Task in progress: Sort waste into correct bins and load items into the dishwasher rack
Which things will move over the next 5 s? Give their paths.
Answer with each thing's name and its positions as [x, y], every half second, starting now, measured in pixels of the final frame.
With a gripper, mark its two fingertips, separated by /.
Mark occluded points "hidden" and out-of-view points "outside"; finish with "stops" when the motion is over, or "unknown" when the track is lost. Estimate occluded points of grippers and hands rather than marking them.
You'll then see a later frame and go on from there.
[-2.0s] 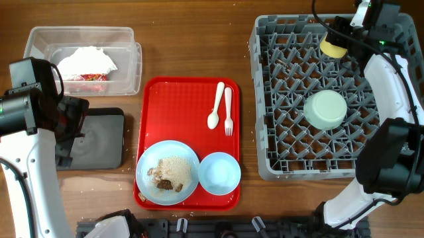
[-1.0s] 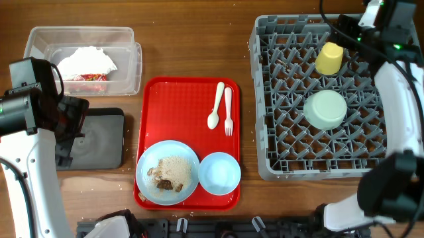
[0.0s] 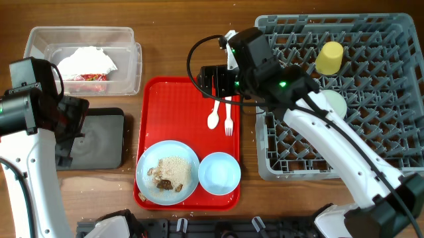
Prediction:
white plastic spoon: [216, 106] [216, 106] [216, 106] [216, 106] [216, 108] [215, 112] [203, 111] stops
pale pink plastic fork: [229, 112] [229, 112] [229, 112] [229, 112] [229, 112] [229, 112] [229, 112] [229, 112] [230, 113] [230, 114] [233, 99]
robot's right gripper: [197, 79]/[230, 75] [194, 104]/[219, 100] [203, 108]/[218, 107] [210, 108]/[224, 109] [210, 115]/[219, 116] [212, 116]/[215, 117] [211, 102]/[217, 103] [221, 105]/[232, 105] [222, 119]/[233, 119] [227, 127]/[233, 126] [226, 122]/[232, 121]

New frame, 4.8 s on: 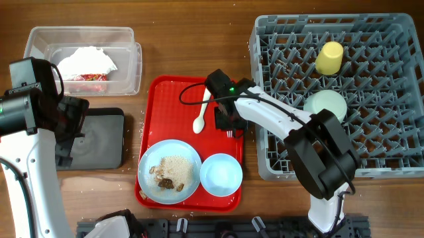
white plastic spoon: [202, 110] [202, 110] [202, 110] [202, 110] [202, 110] [202, 110] [202, 110] [202, 110] [203, 111] [204, 111] [209, 102]
pale pink plastic fork: [230, 114] [237, 77] [282, 52] [271, 72] hidden hidden [266, 81] stops
robot's right gripper: [227, 127]/[233, 126] [233, 87]/[240, 87] [277, 61]/[285, 61] [266, 66]/[285, 66] [228, 72]/[250, 71] [199, 90]/[223, 96] [186, 116]/[208, 123] [193, 121]/[207, 127] [195, 125]/[208, 129] [198, 126]/[207, 128] [201, 119]/[211, 120]

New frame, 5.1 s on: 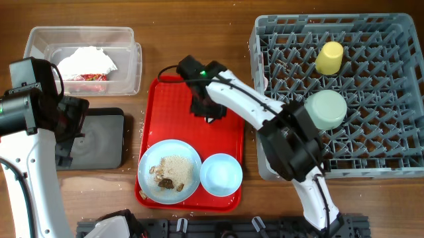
yellow cup: [329, 58] [329, 58] hidden hidden [329, 58] [330, 58] [336, 58] [343, 58] [349, 58] stops
white plastic spoon: [211, 100] [252, 58] [233, 81] [243, 78] [249, 76] [249, 76] [249, 76] [249, 76] [249, 76] [249, 76] [248, 88]
grey dishwasher rack: [339, 96] [339, 96] [339, 96] [339, 96] [339, 96] [340, 96] [344, 96] [351, 97] [355, 97] stops
pale green bowl: [325, 110] [325, 110] [325, 110] [325, 110] [325, 110] [326, 110] [330, 109] [336, 109] [341, 108] stops
robot's right gripper: [203, 116]/[213, 117] [240, 66]/[253, 68] [268, 57]/[281, 58] [222, 66]/[241, 69] [225, 51]/[243, 52] [230, 59]/[247, 59] [239, 63]/[256, 64] [242, 71]/[259, 69] [243, 81]/[263, 78] [244, 87]/[261, 84] [245, 88]/[252, 87]

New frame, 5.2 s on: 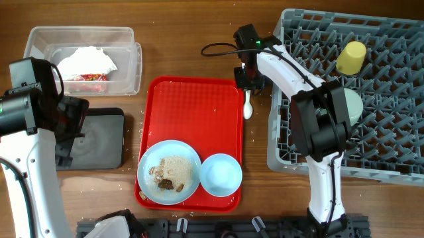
white plastic spoon: [248, 97] [249, 97] [270, 71] [293, 61] [291, 77] [293, 77] hidden [285, 77] stops
robot's right gripper: [246, 88]/[252, 87] [248, 88]/[251, 88] [260, 62]/[264, 62] [299, 44]/[303, 44] [289, 44]/[304, 46] [285, 52]/[296, 53] [292, 83]/[299, 84] [283, 84]/[289, 85] [289, 80]/[292, 80] [289, 73]/[290, 73] [285, 74]/[285, 74]

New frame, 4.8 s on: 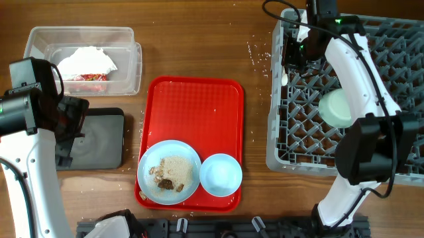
yellow cup: hidden [351, 58] hidden [351, 58] [341, 56] [336, 57] hidden [336, 57] stops
white plastic spoon: [285, 74] hidden [290, 77] [290, 76] [280, 79] [278, 82] [278, 82] hidden hidden [278, 82] [278, 82]
pale pink plastic fork: hidden hidden hidden [285, 72] hidden [272, 77] [272, 77] hidden hidden [272, 77] [272, 77]
grey dishwasher rack: [356, 97] [356, 97] [356, 97] [356, 97] [348, 95] stops
pale green bowl: [340, 108] [340, 108] [340, 108] [340, 108] [333, 108] stops
robot's right gripper: [286, 63]/[286, 63] [287, 87]/[287, 87] [282, 60]/[292, 63] [273, 55]/[283, 58] [263, 61]/[269, 62] [254, 62]/[267, 63] [251, 54]/[272, 56] [214, 102]/[236, 98] [203, 148]/[225, 137] [202, 179]/[222, 169] [207, 192]/[220, 182]

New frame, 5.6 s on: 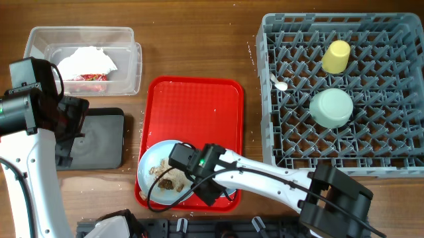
light blue bowl: [221, 175] [219, 174] [225, 166] [247, 96] [290, 95] [319, 98] [305, 106] [291, 114] [286, 125] [288, 136] [289, 143]
robot's right gripper: [207, 198]/[218, 186] [212, 195]/[216, 191] [210, 182]/[210, 181] [225, 101]/[225, 101] [319, 52]/[320, 52] [311, 95]/[311, 95] [290, 113]/[290, 113] [287, 115]/[287, 115] [293, 118]/[295, 120] [322, 112]/[345, 130] [293, 125]/[297, 126]

